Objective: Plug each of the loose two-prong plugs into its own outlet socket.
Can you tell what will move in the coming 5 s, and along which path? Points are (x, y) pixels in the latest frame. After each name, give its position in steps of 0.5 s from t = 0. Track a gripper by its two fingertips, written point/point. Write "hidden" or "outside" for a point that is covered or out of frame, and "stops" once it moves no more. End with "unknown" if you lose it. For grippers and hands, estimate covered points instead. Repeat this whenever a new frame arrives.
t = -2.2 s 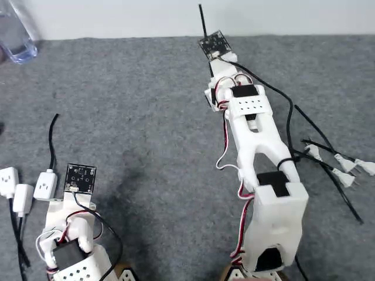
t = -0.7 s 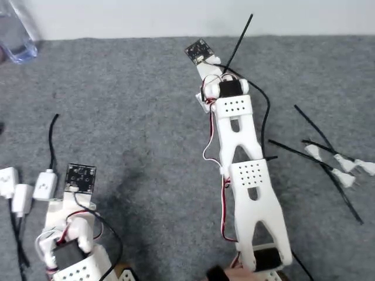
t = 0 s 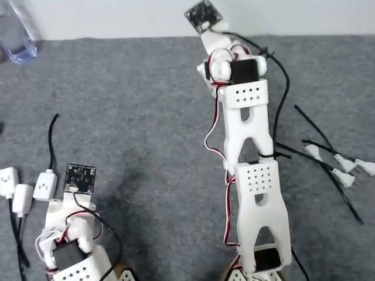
left gripper: (71, 191)/(79, 192) (71, 191)/(79, 192) (71, 191)/(79, 192) (71, 191)/(79, 192) (71, 191)/(79, 192) (74, 189)/(81, 190) (77, 186)/(84, 187) (77, 186)/(84, 187) (49, 181)/(60, 181) (14, 178)/(26, 181) (0, 170)/(13, 177)
right gripper: (217, 79)/(239, 66) (194, 54)/(240, 32) (183, 59)/(224, 40) (151, 114)/(175, 91) (140, 168)/(153, 139) (185, 195)/(193, 168) (221, 201)/(226, 178) (218, 189)/(226, 172) (216, 182)/(223, 173) stops

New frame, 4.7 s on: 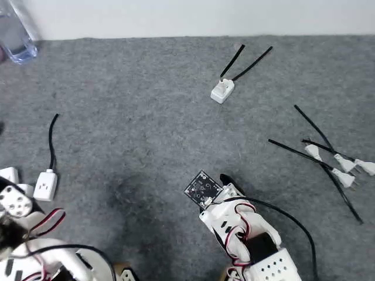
white socket with black cord: (46, 183) (46, 183) (46, 183) (46, 183) (46, 183) (46, 183) (47, 183) (51, 184) (58, 180) (65, 165) (93, 157)
left gripper: (0, 179)/(11, 183) (0, 164)/(15, 173) (9, 169)/(27, 172) (18, 174)/(39, 171) (30, 184)/(54, 186) (30, 184)/(54, 183) (33, 184)/(55, 183) (38, 184)/(59, 188) (47, 179)/(68, 189) (54, 163)/(73, 174) (83, 154)/(99, 167)
right gripper: (216, 181)/(221, 174) (216, 181)/(221, 174) (216, 181)/(221, 174) (216, 181)/(221, 174) (216, 181)/(221, 174) (216, 181)/(221, 174) (216, 181)/(221, 174) (216, 181)/(221, 174) (216, 181)/(221, 174) (216, 181)/(221, 174) (226, 175)/(236, 169)

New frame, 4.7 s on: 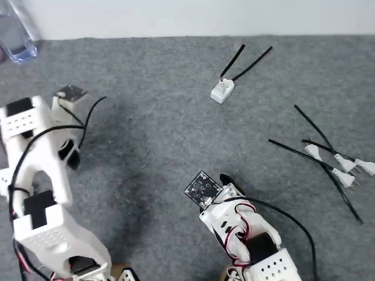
white socket with black cord: (67, 159) (109, 156) (152, 153) (186, 154) (191, 169) (190, 175) (189, 181) (191, 183) stops
left gripper: (57, 157)/(76, 168) (100, 152)/(115, 166) (143, 148)/(155, 163) (178, 147)/(188, 165) (183, 162)/(193, 179) (182, 168)/(192, 186) (180, 174)/(192, 192) (182, 176)/(195, 195) (179, 177)/(193, 203) (179, 174)/(198, 202) (186, 176)/(204, 204)
right gripper: (216, 181)/(221, 174) (232, 171)/(245, 166) (249, 161)/(269, 158) (262, 153)/(288, 151) stops

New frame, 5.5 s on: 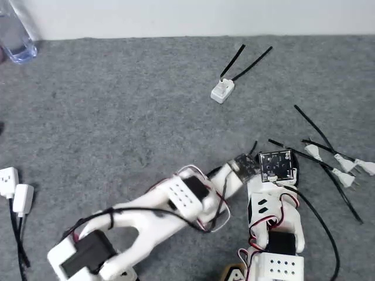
left gripper: (200, 180)/(216, 202) (195, 175)/(205, 198) (189, 170)/(195, 194) (183, 166)/(185, 190) (174, 161)/(183, 182) (142, 154)/(158, 168) (82, 176)/(98, 181) (76, 183)/(91, 186) (80, 181)/(93, 183) (82, 177)/(94, 180) (84, 172)/(95, 174)
right gripper: (262, 153)/(288, 151) (262, 153)/(288, 151) (262, 153)/(288, 151) (262, 153)/(288, 151) (259, 155)/(285, 152) (263, 157)/(289, 155) (293, 164)/(321, 163) (317, 165)/(349, 166) (320, 155)/(351, 159) (320, 148)/(347, 151) (327, 161)/(350, 155)

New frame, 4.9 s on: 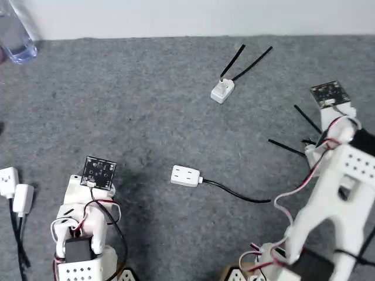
right gripper: (324, 157)/(349, 152) (339, 177)/(355, 164) (360, 208)/(373, 190) outside outside (364, 222)/(374, 207) (357, 207)/(370, 193) (348, 194)/(360, 180) (342, 186)/(354, 172) (339, 181)/(350, 169) (337, 181)/(348, 168)

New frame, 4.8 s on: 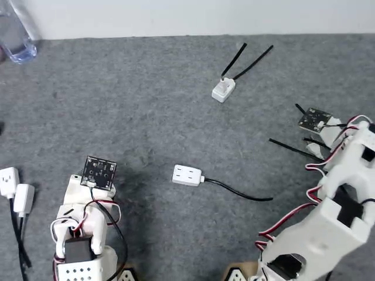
white plug with black cord: (336, 173) (336, 173) (336, 173) (336, 173) (336, 173) (336, 173) (337, 169) (330, 166) (305, 165) (274, 168) (249, 174)
right gripper: (337, 181)/(348, 168) (337, 180)/(348, 168) (337, 180)/(347, 169) (338, 180)/(347, 170) (339, 180)/(346, 171) (339, 181)/(345, 173) (340, 178)/(347, 170) (331, 175)/(339, 168) (303, 172)/(313, 169) (268, 170)/(278, 173) (243, 173)/(251, 180)

